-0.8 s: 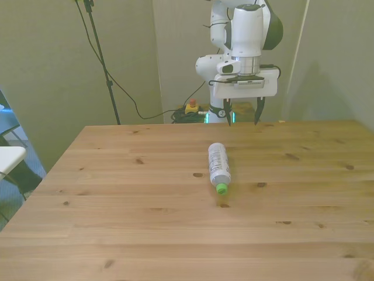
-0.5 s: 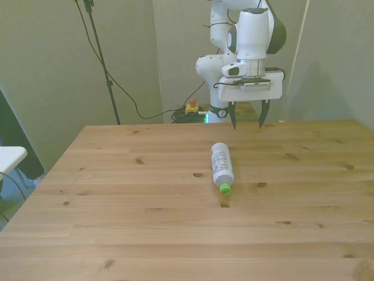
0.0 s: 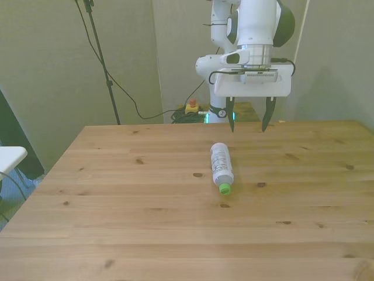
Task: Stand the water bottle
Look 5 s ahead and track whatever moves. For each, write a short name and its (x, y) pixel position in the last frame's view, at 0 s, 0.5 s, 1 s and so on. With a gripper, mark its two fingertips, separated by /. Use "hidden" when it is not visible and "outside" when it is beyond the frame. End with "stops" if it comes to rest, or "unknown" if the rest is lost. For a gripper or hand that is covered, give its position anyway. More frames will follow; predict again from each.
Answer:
plastic bottle with green cap: (222, 167) (222, 167) (222, 167) (222, 167) (221, 166) (222, 167) (224, 175) (219, 198) (213, 220) (210, 239) (212, 241)
gripper: (234, 129)/(262, 128) (216, 165)/(247, 168) (210, 183)/(239, 187) (206, 188)/(234, 192) (210, 188)/(230, 192) (215, 190)/(224, 192) (206, 168)/(216, 171) (186, 160)/(196, 164) (198, 187)/(209, 192) (202, 215)/(214, 222) (206, 220)/(217, 226)

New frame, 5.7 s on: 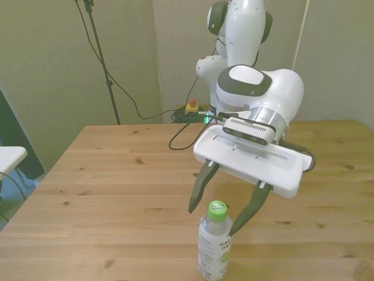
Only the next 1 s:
gripper: (202, 206)/(237, 224) (229, 163)/(267, 173) (239, 144)/(269, 147)

